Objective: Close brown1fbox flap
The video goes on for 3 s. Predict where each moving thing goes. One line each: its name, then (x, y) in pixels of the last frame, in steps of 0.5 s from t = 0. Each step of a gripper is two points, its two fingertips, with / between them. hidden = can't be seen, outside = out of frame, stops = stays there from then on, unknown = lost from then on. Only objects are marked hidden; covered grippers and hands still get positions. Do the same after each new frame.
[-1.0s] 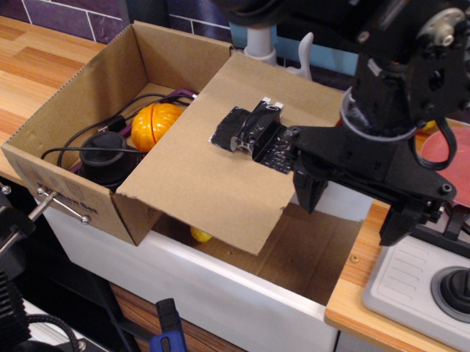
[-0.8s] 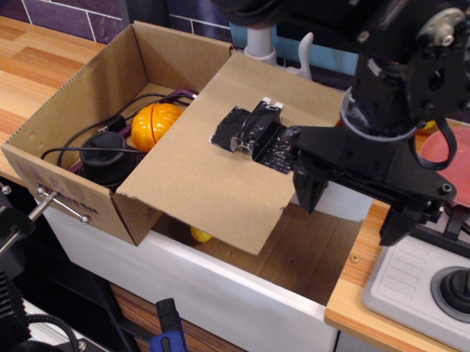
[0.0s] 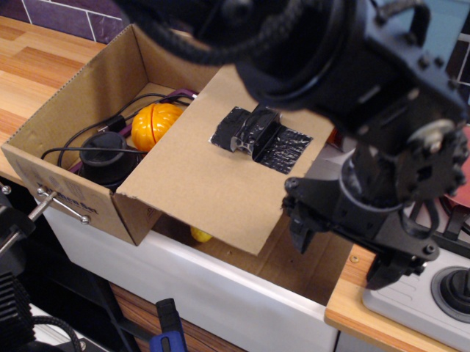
brown cardboard box flap: (231, 151) (231, 151) (231, 151) (219, 133) (209, 109) (166, 88) (123, 67)
black robot gripper: (301, 252)/(371, 288) (288, 263)/(352, 300) (275, 263)/(333, 302) (258, 232)/(309, 279) (236, 169)/(283, 224) (152, 117)/(187, 178) (68, 65)/(90, 132)

